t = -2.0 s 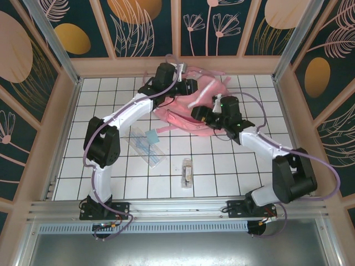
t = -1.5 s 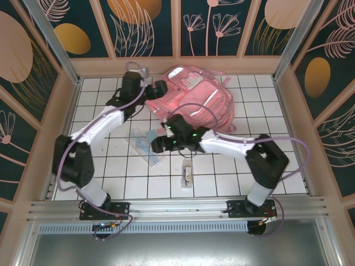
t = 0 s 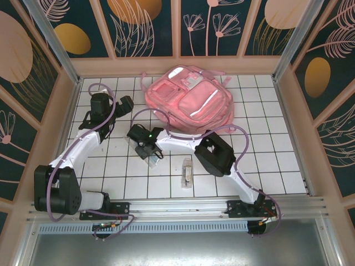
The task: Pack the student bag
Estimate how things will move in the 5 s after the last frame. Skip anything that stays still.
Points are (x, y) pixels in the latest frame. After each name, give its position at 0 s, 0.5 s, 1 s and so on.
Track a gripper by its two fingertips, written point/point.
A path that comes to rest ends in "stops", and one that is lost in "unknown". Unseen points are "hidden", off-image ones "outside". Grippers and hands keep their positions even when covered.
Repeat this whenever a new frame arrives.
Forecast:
clear plastic ruler pouch: (145, 147) (146, 145) (148, 139) (183, 124) (237, 105) (250, 111) (253, 112) (233, 114) (204, 110) hidden hidden
robot's left gripper: (111, 108)/(128, 100) (111, 108)/(128, 100) (111, 108)/(128, 100) (120, 107)/(134, 101) (169, 99)/(184, 101) (198, 109)/(210, 118) (199, 112)/(200, 112) (192, 94)/(192, 94) (196, 98)/(197, 98) (196, 95)/(197, 95) (196, 93)/(196, 92)
robot's right gripper: (144, 152)/(151, 146) (147, 147)/(149, 146) (150, 146)/(150, 146) (170, 119)/(170, 119) (238, 109)/(238, 109) (253, 119)/(253, 119) (253, 119)/(253, 119) (234, 119)/(234, 119) (204, 105)/(204, 105) (189, 96)/(189, 96) (207, 96)/(213, 100)

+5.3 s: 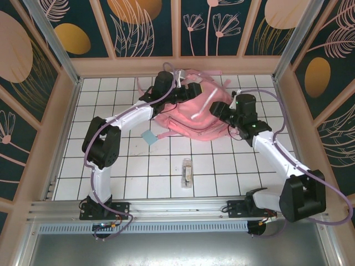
pink backpack: (191, 104) (191, 104) (191, 103) (192, 102) (194, 101) (196, 99) (196, 98) (195, 99) (194, 99) stops
robot's left gripper: (194, 93)/(202, 90) (158, 95)/(169, 89) (148, 107)/(158, 100) (150, 107)/(159, 101) (152, 108)/(160, 102) (153, 103)/(162, 97) (153, 93)/(161, 86) (150, 108)/(159, 104) (162, 113)/(168, 115) (165, 111)/(172, 113) (166, 115)/(166, 115)
robot's right gripper: (212, 107)/(220, 111) (176, 125)/(184, 127) (163, 123)/(168, 128) (162, 114)/(167, 118) (171, 118)/(176, 122) (175, 121)/(176, 121) (192, 139)/(192, 139) (195, 112)/(202, 114) (218, 110)/(226, 116) (218, 112)/(225, 117) (215, 113)/(222, 119)

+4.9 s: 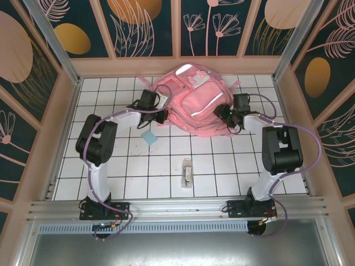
pink backpack: (194, 100) (189, 103) (189, 103) (189, 103) (189, 103) (189, 103) (188, 103) (187, 103) (186, 102) (183, 104) (181, 105)
robot's left gripper: (167, 115)/(167, 115) (167, 119)/(167, 119) (166, 119)/(174, 120) (169, 118)/(171, 118) (179, 116)/(179, 116) (162, 109)/(173, 107) (163, 116)/(170, 111) (165, 115)/(166, 114) (163, 113)/(164, 112) (172, 117)/(173, 117) (191, 125)/(198, 128)
robot's right gripper: (216, 112)/(223, 119) (213, 112)/(220, 119) (213, 113)/(220, 119) (213, 113)/(220, 119) (213, 113)/(220, 119) (213, 113)/(220, 119) (211, 113)/(218, 119) (211, 113)/(218, 119) (210, 113)/(217, 119) (211, 112)/(218, 118) (207, 109)/(215, 114)

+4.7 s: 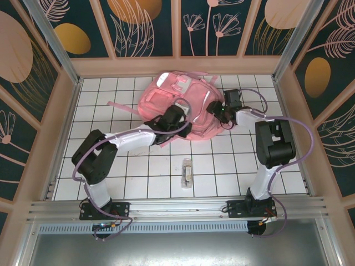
robot's left gripper: (185, 124)/(189, 126) (186, 118)/(197, 122) (162, 120)/(173, 116) (164, 122)/(170, 119) (165, 122)/(169, 120) (164, 122)/(168, 119) (164, 122)/(168, 119) (163, 121)/(167, 119) (163, 120)/(166, 118) (163, 116)/(167, 114) (159, 111)/(163, 108)
robot's right gripper: (209, 109)/(216, 115) (208, 109)/(216, 114) (185, 121)/(194, 122) (184, 129)/(192, 130) (182, 133)/(189, 135) (183, 132)/(189, 134) (183, 130)/(188, 133) (179, 128)/(185, 131) (183, 128)/(183, 128) (188, 126)/(188, 127) (201, 127)/(201, 127)

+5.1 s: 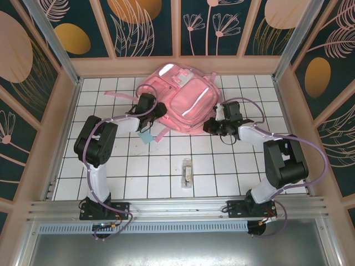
blue sticky note pad: (145, 136) (145, 136) hidden hidden hidden (141, 133) (137, 132) (134, 132) stops
robot's left gripper: (157, 111)/(163, 108) (163, 118)/(173, 111) (169, 126)/(176, 120) (171, 123)/(175, 119) (170, 122)/(174, 119) (167, 119)/(171, 115) (161, 119)/(166, 114) (143, 111)/(155, 100) (139, 113)/(151, 103) stops
robot's right gripper: (203, 128)/(203, 128) (196, 116)/(200, 117) (192, 120)/(199, 120) (188, 125)/(195, 125) (186, 128)/(189, 128) (191, 128)/(191, 128) (186, 124)/(188, 124) (167, 122)/(175, 121) (168, 125)/(176, 125) (173, 123)/(181, 124) (172, 125)/(181, 126)

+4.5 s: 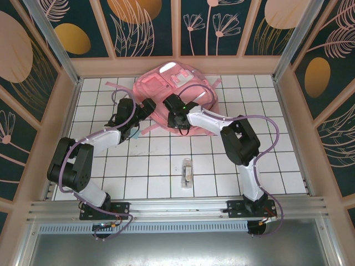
robot's left gripper: (140, 114)/(152, 103) (141, 115)/(153, 104) (141, 116)/(153, 105) (141, 116)/(153, 105) (146, 119)/(155, 109) (169, 127)/(173, 121) (171, 124)/(171, 124) (170, 124)/(170, 123) (168, 123)/(168, 123) (167, 123)/(167, 122) (164, 124)/(164, 124)
robot's right gripper: (173, 123)/(181, 124) (172, 125)/(180, 126) (175, 125)/(179, 125) (190, 124)/(196, 126) (184, 122)/(190, 123) (184, 126)/(190, 127) (184, 126)/(187, 127) (183, 127)/(185, 127) (186, 126)/(186, 126) (202, 120)/(202, 120) (211, 116)/(211, 116)

